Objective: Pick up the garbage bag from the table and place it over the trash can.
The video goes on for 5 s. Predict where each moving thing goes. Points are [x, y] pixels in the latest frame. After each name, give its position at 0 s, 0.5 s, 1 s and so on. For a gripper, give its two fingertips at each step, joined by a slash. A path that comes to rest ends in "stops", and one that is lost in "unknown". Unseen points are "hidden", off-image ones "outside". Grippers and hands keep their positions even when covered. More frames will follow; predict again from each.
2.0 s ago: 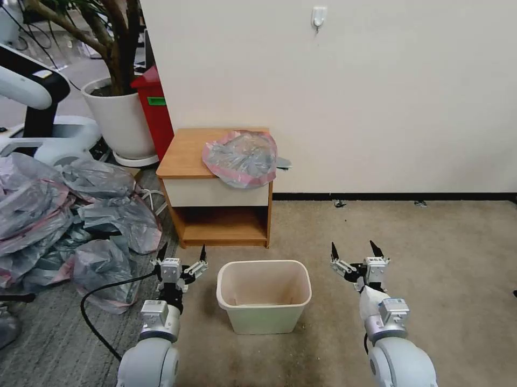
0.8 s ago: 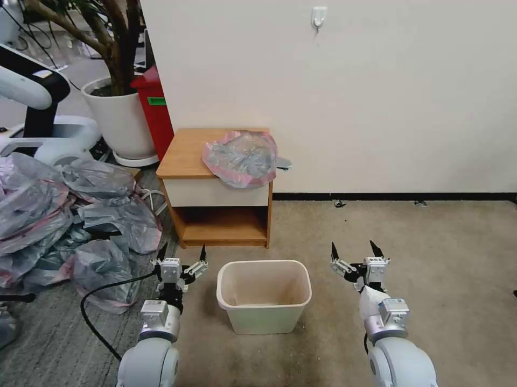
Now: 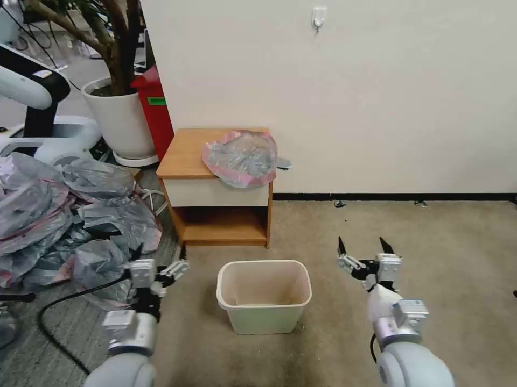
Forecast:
robot's left gripper: [135, 245]/[178, 242] [126, 243]/[171, 240] [136, 252]/[177, 247] [125, 254]/[164, 244] [110, 262]/[150, 249] [91, 267]/[134, 253] [85, 270]/[128, 254] [83, 272]/[127, 256] stops
robot's right gripper: [386, 238]/[344, 236] [399, 223]/[355, 218] [381, 220]/[344, 213] [328, 211]/[312, 189] [297, 185]/[292, 157] [291, 175]/[286, 148] [283, 172]/[278, 146] [284, 172]/[280, 149] [284, 167]/[282, 156] [283, 162]/[283, 162] [284, 164]/[284, 164]

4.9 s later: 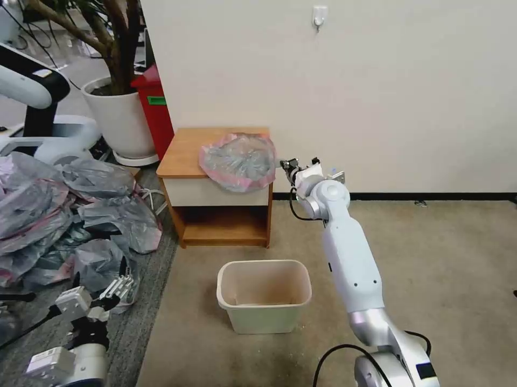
gray garbage bag with pink trim: [239, 162] [241, 189] [231, 227] [221, 266] [212, 304] [216, 300] [219, 297] [219, 297] [220, 297] [223, 297] [225, 297]
robot's left gripper: [79, 275]/[124, 259] [86, 271]/[129, 255] [87, 268]/[130, 253] [88, 268]/[132, 254] [90, 265]/[134, 252] [93, 264]/[136, 251] [103, 261]/[147, 251] [177, 277]/[212, 279] [185, 288]/[219, 290] [187, 285]/[214, 286] [191, 286]/[218, 288]
robot's right gripper: [282, 162]/[282, 162] [289, 181]/[289, 181] [252, 251]/[252, 251] [252, 267]/[252, 267] [261, 276]/[254, 272] [287, 279]/[264, 268] [313, 254]/[284, 242] [331, 243]/[301, 230] [334, 247]/[305, 234] [334, 251]/[305, 237] [338, 251]/[309, 237]

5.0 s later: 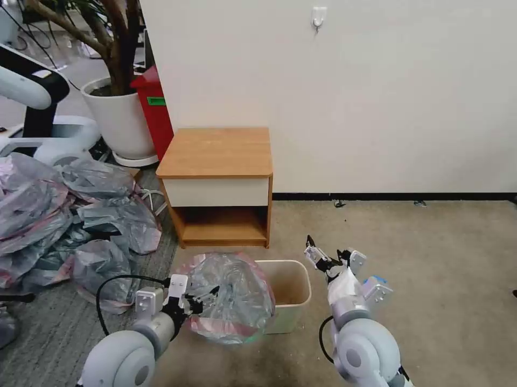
gray garbage bag with pink trim: [225, 297] [227, 296] [228, 295] [230, 295] [232, 294] [234, 294] [232, 293] [232, 293] [235, 293] [242, 289] [246, 287]
robot's left gripper: [191, 286]/[218, 288] [196, 283]/[223, 285] [194, 280]/[223, 283] [194, 285]/[222, 289] [199, 280]/[226, 285] [203, 283]/[230, 288] [197, 278]/[226, 283] [194, 286]/[222, 288] [198, 289]/[225, 292] [201, 290]/[228, 293] [208, 290]/[228, 292]
robot's right gripper: [338, 251]/[309, 237] [339, 254]/[311, 239] [339, 253]/[312, 238] [340, 254]/[313, 239] [342, 255]/[315, 239] [340, 255]/[314, 241] [340, 255]/[314, 240] [341, 255]/[316, 240] stops

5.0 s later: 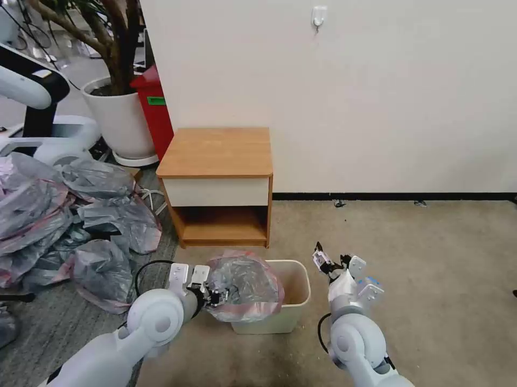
cream plastic trash can: [263, 295] [263, 295] [263, 295] [263, 293] [263, 291] [260, 282] [262, 281] [264, 283] [266, 284] [265, 287] [263, 290]
robot's left gripper: [208, 290]/[228, 292] [214, 288]/[231, 290] [222, 288]/[231, 288] [228, 290]/[228, 290] [224, 280]/[224, 280] [221, 273]/[221, 273] [222, 271]/[223, 271] [226, 272]/[227, 272] [227, 274]/[227, 274] [226, 275]/[227, 275] [221, 279]/[221, 279]
robot's right gripper: [342, 257]/[319, 244] [343, 257]/[320, 244] [344, 258]/[322, 245] [345, 259]/[323, 246] [348, 231]/[319, 223] [299, 239]/[266, 256] [272, 271]/[250, 280] [271, 271]/[250, 277] [267, 271]/[250, 276] [256, 273]/[256, 273] [263, 264]/[263, 264]

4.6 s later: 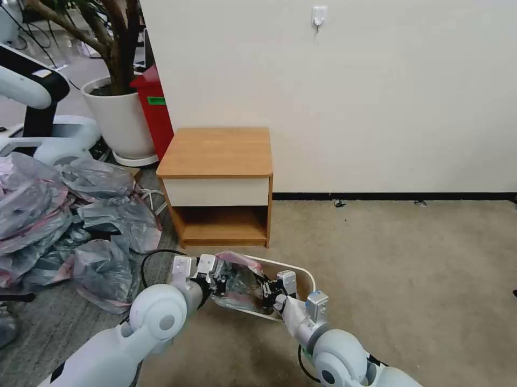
gray garbage bag with pink trim: [242, 283] [247, 281] [253, 279] [255, 277] [258, 275] [260, 268] [263, 259] [265, 254] stops
cream plastic trash can: [265, 287] [263, 290] [260, 293] [261, 289] [261, 285] [262, 278] [262, 269] [262, 264] [264, 265] [266, 266] [265, 260]
robot's left gripper: [226, 276]/[227, 276] [221, 279]/[221, 279] [221, 280]/[221, 280] [223, 276]/[223, 276] [223, 269]/[224, 269] [223, 267]/[223, 267] [225, 258]/[225, 258] stops
robot's right gripper: [256, 273]/[255, 273] [266, 261]/[266, 261] [289, 244]/[289, 244] [315, 247]/[315, 247] [318, 261]/[318, 261] [326, 237]/[313, 241] [329, 250]/[297, 249] [302, 277]/[272, 265] [294, 272]/[270, 259] [288, 265]/[280, 261] [287, 262]/[287, 262]

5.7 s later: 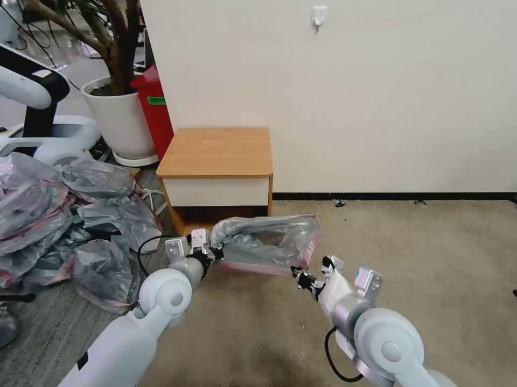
gray garbage bag with pink trim: [265, 244] [262, 244] [260, 247] [257, 256] [256, 260] [249, 258] [245, 256] [243, 254] [244, 255] [250, 260] [251, 262]
cream plastic trash can: [261, 246] [257, 244] [256, 248] [253, 255] [252, 258] [245, 255] [241, 253] [239, 251] [239, 253] [246, 260] [249, 263]
robot's left gripper: [222, 240]/[222, 240] [218, 238]/[218, 238] [219, 250]/[219, 250] [217, 253]/[218, 252] [215, 253]/[216, 253] [211, 250]/[212, 250] [203, 242]/[204, 242] [203, 239]/[203, 239] [203, 241]/[203, 241] [208, 249]/[208, 249] [212, 253]/[213, 253]
robot's right gripper: [294, 267]/[294, 267] [298, 270]/[298, 270] [305, 267]/[305, 267] [316, 272]/[308, 269] [328, 270]/[305, 264] [312, 259]/[293, 255] [299, 255]/[286, 254] [298, 253]/[292, 253] [298, 251]/[298, 251] [302, 255]/[302, 255] [302, 262]/[302, 262]

